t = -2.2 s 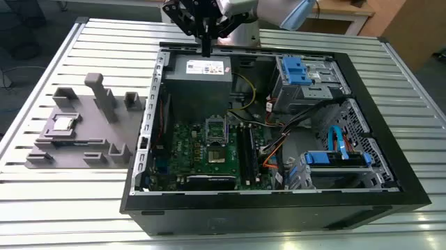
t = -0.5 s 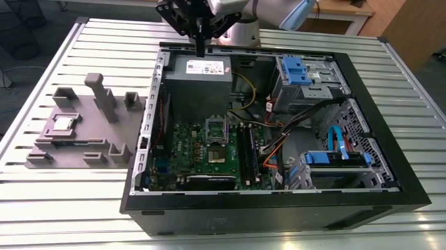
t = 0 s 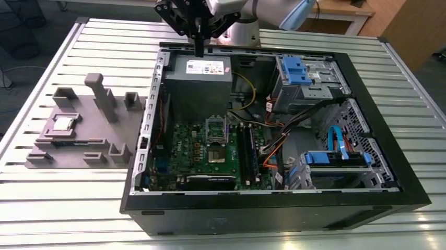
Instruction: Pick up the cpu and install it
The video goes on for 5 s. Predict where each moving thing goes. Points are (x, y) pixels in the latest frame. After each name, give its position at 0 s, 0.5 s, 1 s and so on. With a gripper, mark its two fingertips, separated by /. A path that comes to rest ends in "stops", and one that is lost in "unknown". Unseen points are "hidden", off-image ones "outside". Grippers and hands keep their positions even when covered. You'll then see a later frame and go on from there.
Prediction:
gripper: (201, 56)/(201, 56) (200, 56)/(200, 56) (199, 56)/(199, 56) (199, 56)/(199, 56) (198, 56)/(198, 56) (197, 56)/(197, 56) (197, 57)/(197, 57) (195, 57)/(195, 57) stops

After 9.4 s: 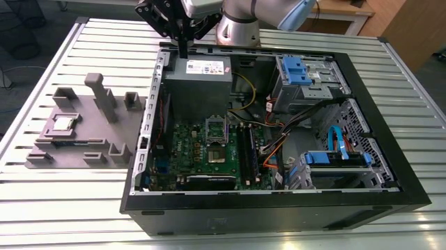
gripper: (186, 58)/(186, 58) (185, 58)/(185, 58) (183, 58)/(183, 58) (183, 58)/(183, 58) (180, 58)/(180, 58) (178, 58)/(178, 58) (177, 58)/(177, 58) stops

